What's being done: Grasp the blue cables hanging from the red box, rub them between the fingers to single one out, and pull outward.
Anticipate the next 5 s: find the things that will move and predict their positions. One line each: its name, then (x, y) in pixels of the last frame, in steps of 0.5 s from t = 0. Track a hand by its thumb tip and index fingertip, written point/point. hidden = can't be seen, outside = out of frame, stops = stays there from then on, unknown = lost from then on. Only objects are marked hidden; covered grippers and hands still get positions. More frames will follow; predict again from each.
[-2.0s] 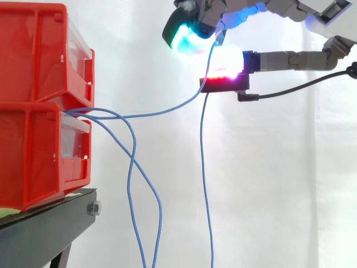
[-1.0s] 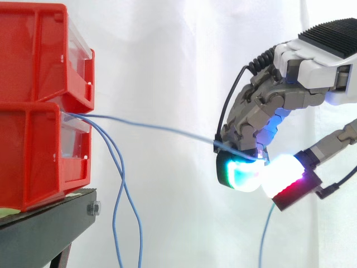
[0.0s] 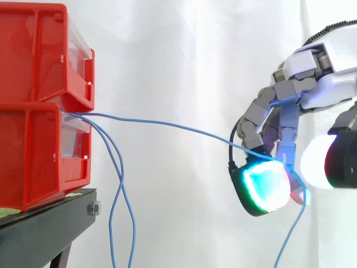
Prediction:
blue cable: (225, 141) (232, 139) (231, 147) (247, 144) (238, 143) (228, 146) (221, 150) (224, 151) (234, 136) (248, 129) (245, 96)
robot hand with glowing fingertips: (312, 166)/(273, 191) (310, 150)/(290, 183) (343, 154)/(323, 198) (330, 132)/(324, 174) (318, 117)/(298, 165) (299, 125)/(280, 167) (279, 138)/(264, 170) (282, 149)/(271, 167) (290, 147)/(277, 164) (301, 140)/(287, 156) (330, 122)/(316, 140)

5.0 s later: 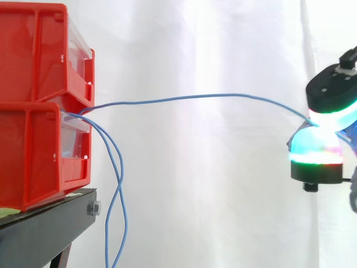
blue cable: (245, 96) (245, 80) (245, 86) (245, 104) (245, 116) (245, 110) (243, 86) (229, 64) (230, 67) (240, 87) (237, 85)
robot hand with glowing fingertips: (330, 122)/(316, 140) (341, 103)/(331, 123) (341, 99)/(331, 121) (338, 93)/(332, 118) (335, 84)/(336, 110) (334, 85)/(336, 110) (325, 79)/(325, 99) (287, 23)/(280, 30) (277, 33)/(267, 42) (285, 89)/(276, 109) (278, 100)/(266, 119)

